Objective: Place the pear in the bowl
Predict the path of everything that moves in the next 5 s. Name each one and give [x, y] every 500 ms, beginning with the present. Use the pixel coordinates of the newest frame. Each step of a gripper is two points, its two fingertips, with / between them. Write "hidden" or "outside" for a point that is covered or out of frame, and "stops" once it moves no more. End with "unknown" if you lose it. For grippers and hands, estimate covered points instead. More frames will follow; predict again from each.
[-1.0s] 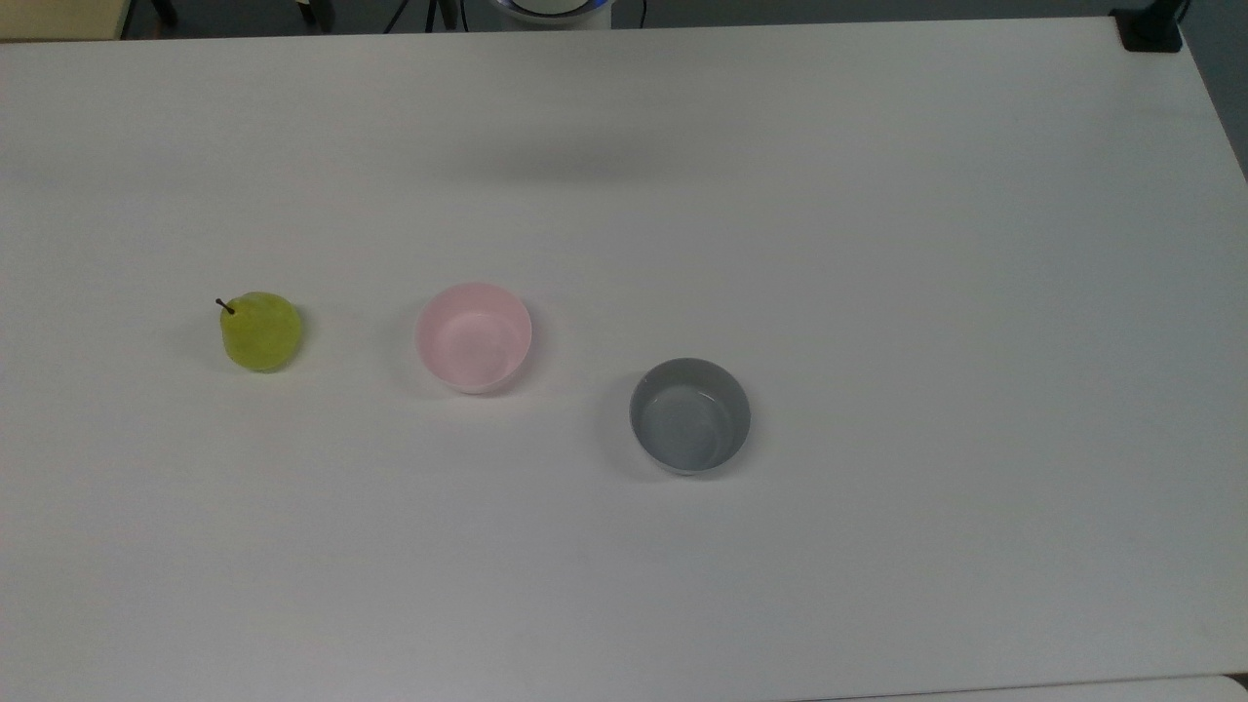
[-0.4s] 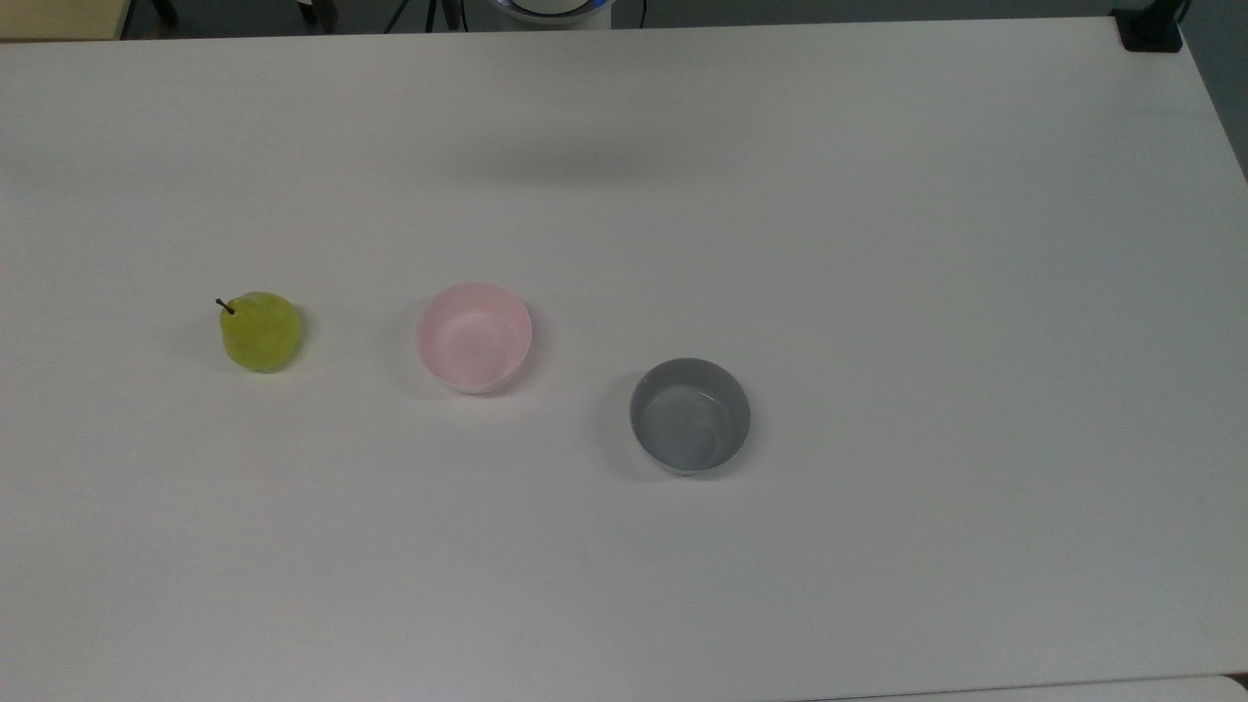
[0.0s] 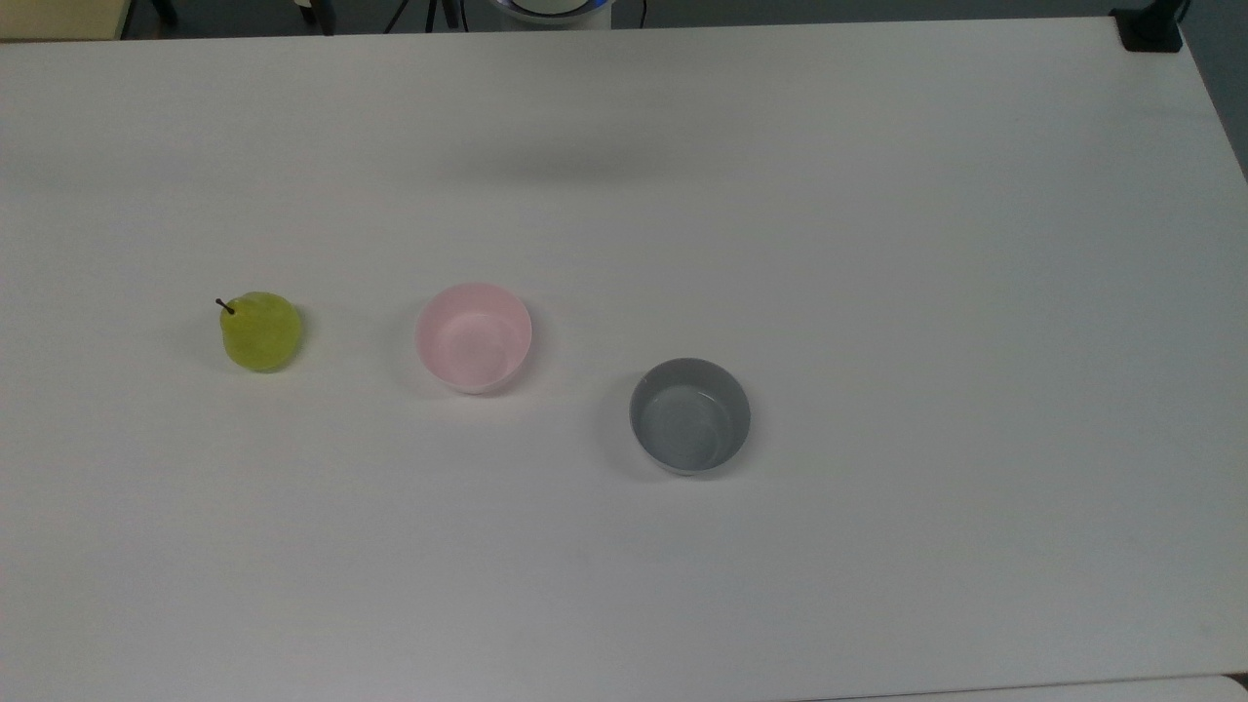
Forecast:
green pear: [261, 331] [261, 331] [261, 331] [261, 331] [261, 331] [261, 331] [259, 333] [256, 324] [262, 243] [337, 159] [424, 138]
gripper: [336, 29]/[448, 23] [299, 88]/[406, 62] [231, 207]/[338, 191] [196, 274]/[296, 263] [203, 294]/[296, 289] [203, 322]/[295, 318] [222, 332]/[273, 330] [221, 326]/[269, 324] [217, 243]/[268, 240] [292, 159]/[348, 155] [390, 114]/[447, 107]

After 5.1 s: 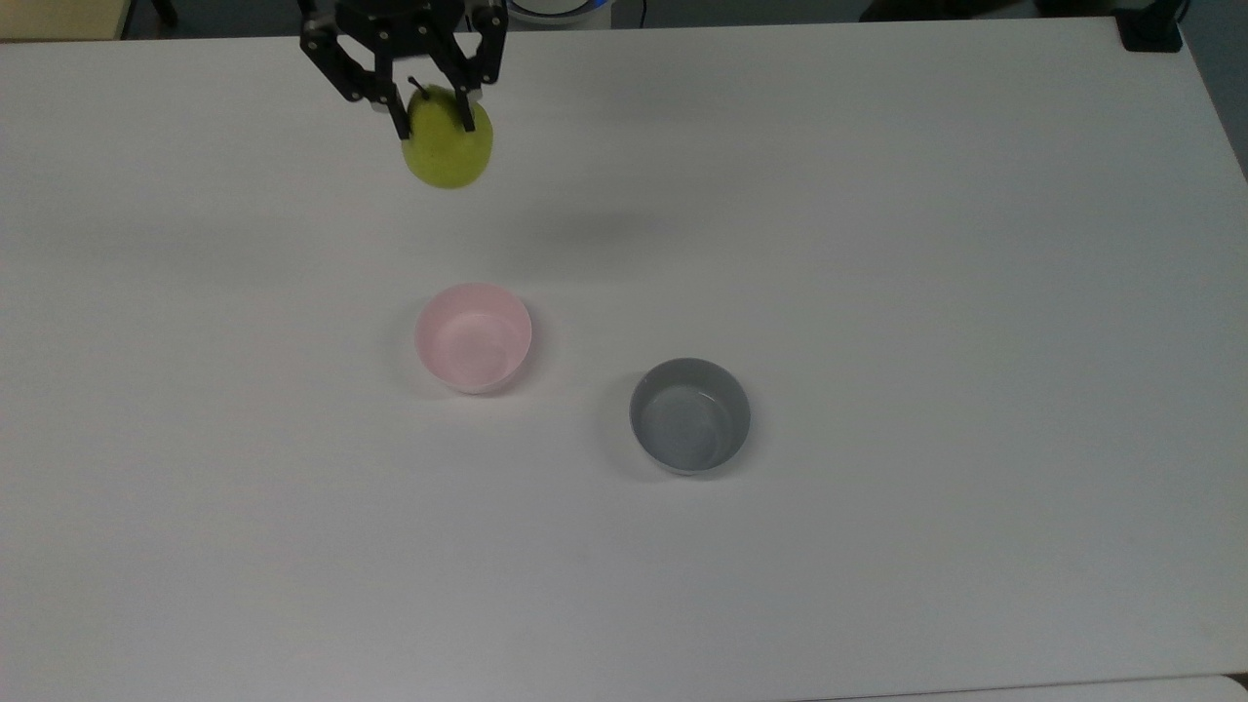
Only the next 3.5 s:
green pear: [447, 136] [458, 215] [460, 301] [475, 334] [479, 342] stops
gripper: [407, 132]/[464, 125] [414, 212]/[467, 208] [423, 301]/[472, 298] [439, 330]/[486, 327] [448, 339]/[499, 335] [409, 302]/[503, 301] [344, 146]/[449, 150] [337, 27]/[447, 32]

